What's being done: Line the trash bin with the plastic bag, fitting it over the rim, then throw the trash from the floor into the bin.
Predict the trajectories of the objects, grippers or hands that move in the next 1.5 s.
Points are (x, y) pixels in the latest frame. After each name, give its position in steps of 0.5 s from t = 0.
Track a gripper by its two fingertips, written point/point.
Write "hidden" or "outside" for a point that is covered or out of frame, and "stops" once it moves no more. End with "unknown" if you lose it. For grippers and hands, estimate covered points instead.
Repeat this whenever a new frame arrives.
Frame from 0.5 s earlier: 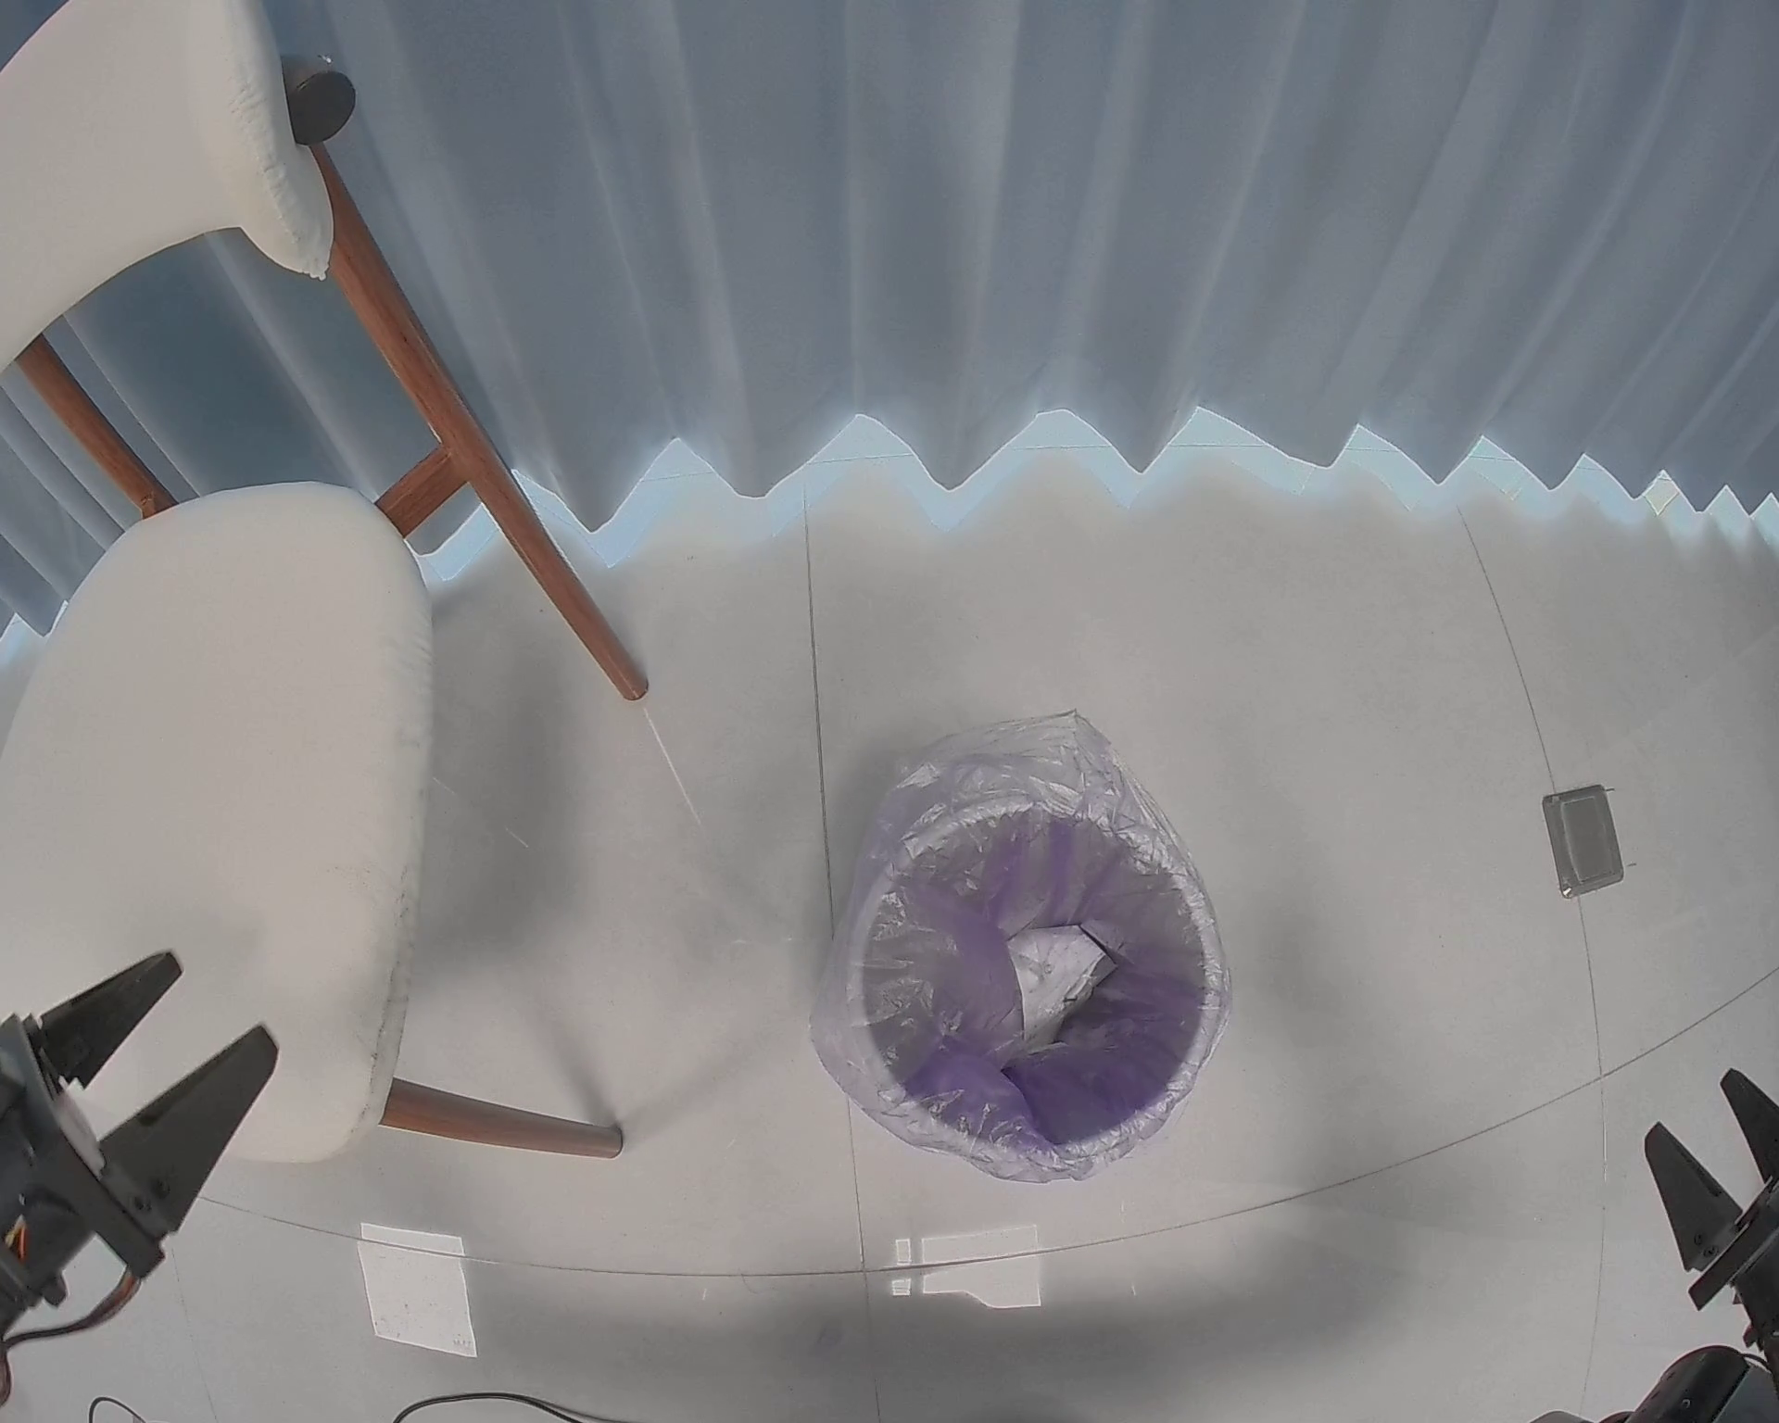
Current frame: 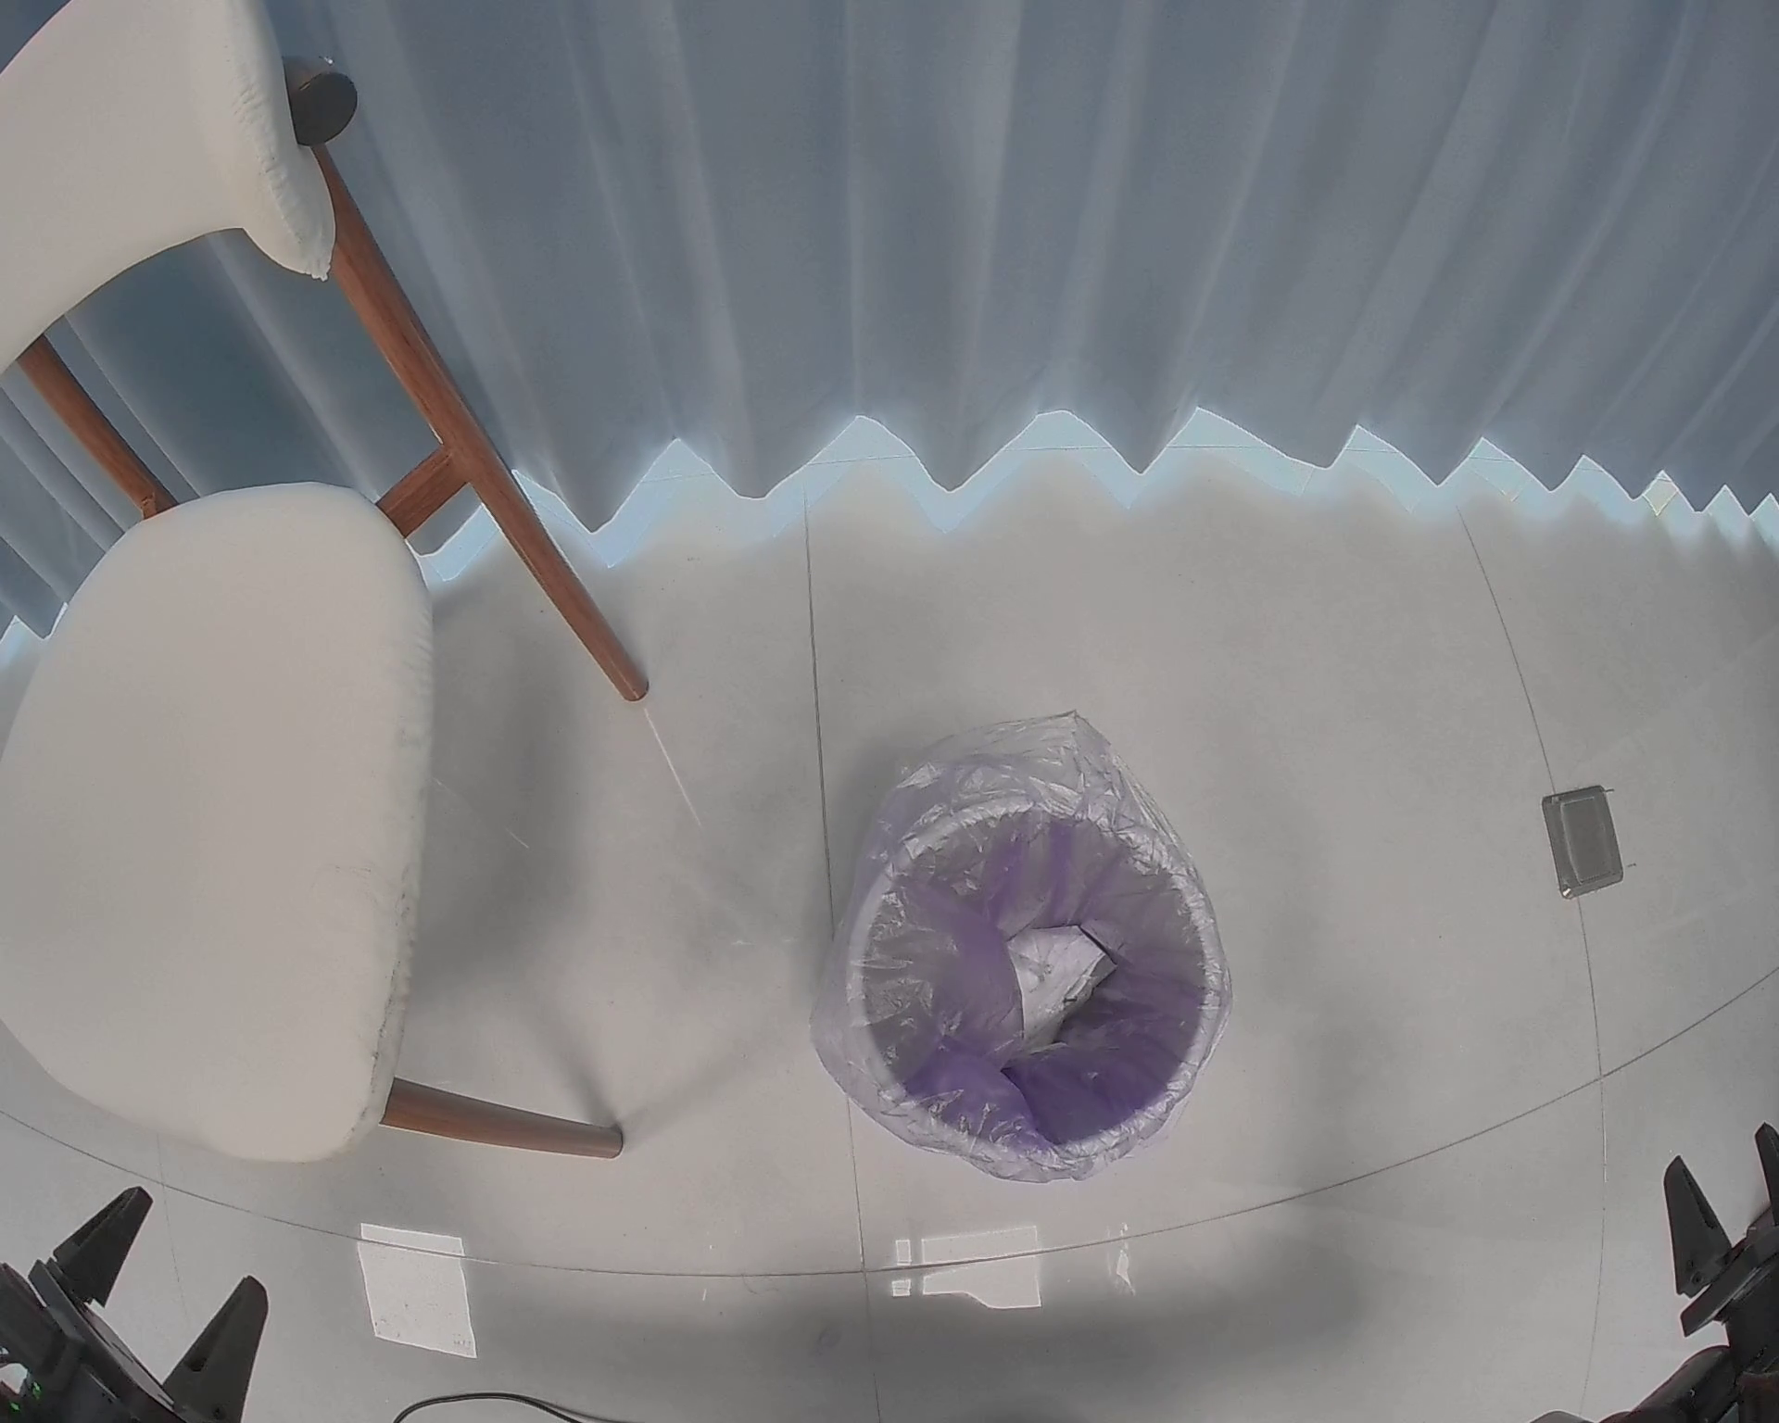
robot's left gripper: (145, 1196)/(254, 1287) (99, 1187)/(216, 1256) (90, 1186)/(222, 1273) (85, 1201)/(208, 1262)

